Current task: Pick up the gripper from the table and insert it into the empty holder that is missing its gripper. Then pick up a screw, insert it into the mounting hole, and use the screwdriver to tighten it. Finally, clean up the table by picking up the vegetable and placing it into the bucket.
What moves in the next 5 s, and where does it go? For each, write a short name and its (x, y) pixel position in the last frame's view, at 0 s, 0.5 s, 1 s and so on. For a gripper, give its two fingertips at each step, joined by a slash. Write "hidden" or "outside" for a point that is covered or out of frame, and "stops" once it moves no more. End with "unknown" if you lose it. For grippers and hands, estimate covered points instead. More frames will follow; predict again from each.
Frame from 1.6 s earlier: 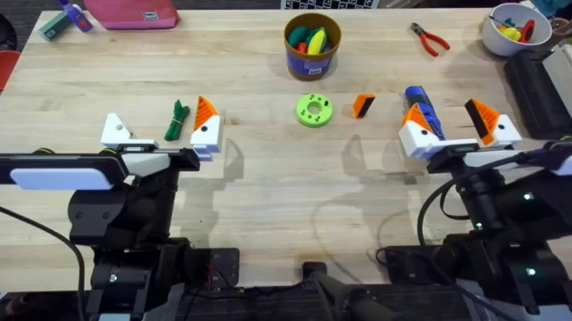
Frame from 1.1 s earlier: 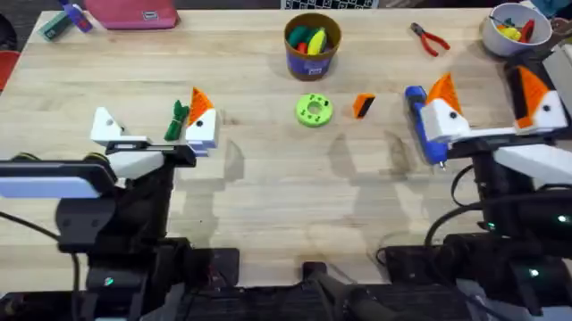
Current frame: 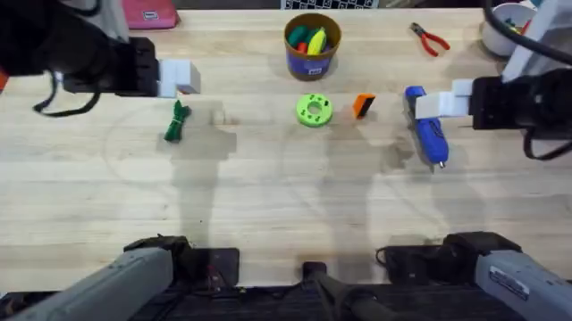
green cord bundle: (177, 121) (177, 121) (176, 121) (169, 120) (163, 119) (162, 119) (162, 119) (162, 119) (162, 119) (162, 119) hidden
left gripper: (121, 87)/(187, 93) (135, 96)/(191, 110) (146, 104)/(192, 124) (149, 105)/(180, 122) (152, 106)/(169, 120) (140, 102)/(180, 112) (128, 99)/(192, 104) (139, 86)/(227, 92) (186, 61)/(298, 76) (185, 41)/(294, 52) (142, 35)/(247, 62)

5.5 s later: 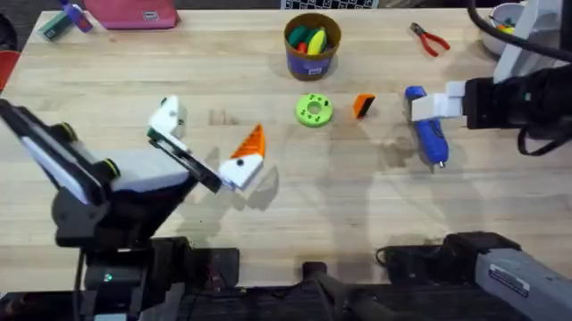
orange gripper finger with black pad: (363, 105) (363, 105) (363, 105) (363, 105) (363, 105) (363, 105) (363, 105) (363, 105) (363, 105) (367, 98) (346, 76)
left gripper: (175, 96)/(260, 124) (218, 119)/(285, 171) (230, 126)/(291, 185) (235, 128)/(292, 192) stops
right gripper: (415, 116)/(484, 114) (415, 116)/(484, 114) (415, 116)/(484, 114) (415, 116)/(484, 114) (415, 116)/(484, 114) (398, 110)/(462, 107) (371, 99)/(425, 95) (350, 105)/(392, 99) (353, 107)/(376, 103) (362, 99)/(373, 99) (343, 78)/(349, 82)

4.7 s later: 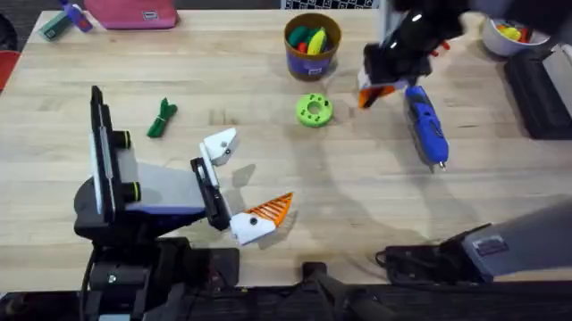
orange gripper finger with black pad: (368, 95) (331, 62) (302, 106) (278, 144) (266, 152) (256, 148) (256, 149) (251, 155) (250, 151) (244, 148) (239, 147)
right gripper: (366, 96)/(372, 97) (328, 66)/(334, 71) (299, 112)/(304, 116) (274, 150)/(280, 153) (268, 154)/(272, 157) (259, 149)/(264, 153) (259, 150)/(264, 154) (253, 155)/(258, 159) (252, 150)/(257, 154) (245, 148)/(251, 153) (240, 147)/(246, 152)

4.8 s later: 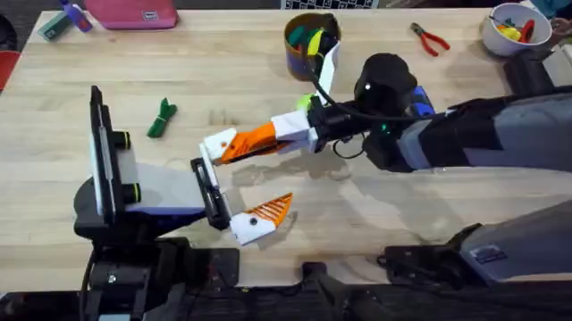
right gripper: (241, 147)/(248, 152) (237, 147)/(244, 152) (234, 147)/(240, 151) (231, 144)/(238, 151) (231, 144)/(237, 150) (231, 143)/(237, 149) (231, 144)/(238, 151) (231, 144)/(238, 151) (225, 141)/(241, 157) (232, 146)/(252, 159) (260, 134)/(287, 138)

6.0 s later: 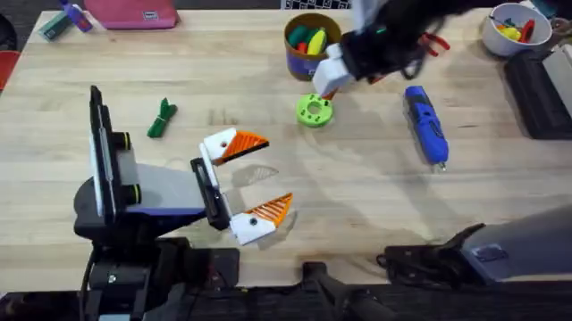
small black screw: (326, 103) (326, 103) (326, 103) (326, 103) (326, 103) (326, 103) (326, 103) (326, 103) (327, 96) (334, 74) (294, 71)
right gripper: (325, 100)/(369, 83) (316, 106)/(347, 94) (313, 109)/(336, 99) (315, 109)/(333, 101) (316, 109)/(331, 103) (322, 105)/(328, 103) (323, 104)/(327, 103) (323, 104)/(327, 103) (326, 94)/(330, 94) (332, 71)/(337, 71) (292, 68)/(297, 69)

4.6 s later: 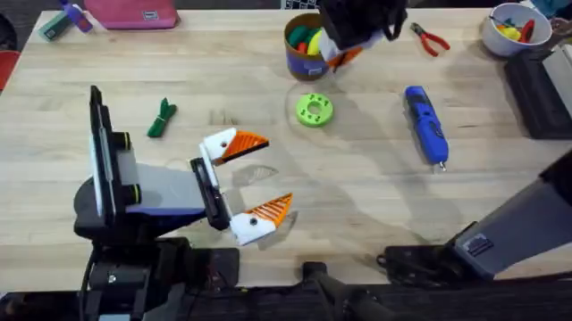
small black screw: (335, 70) (283, 71) hidden hidden hidden hidden hidden hidden hidden hidden hidden
right gripper: (333, 67)/(339, 67) (282, 69)/(287, 70) (235, 119)/(240, 120) (230, 129)/(236, 130) (230, 131)/(235, 132) (227, 136)/(232, 136) (224, 141)/(229, 141) (222, 143)/(228, 144) stops

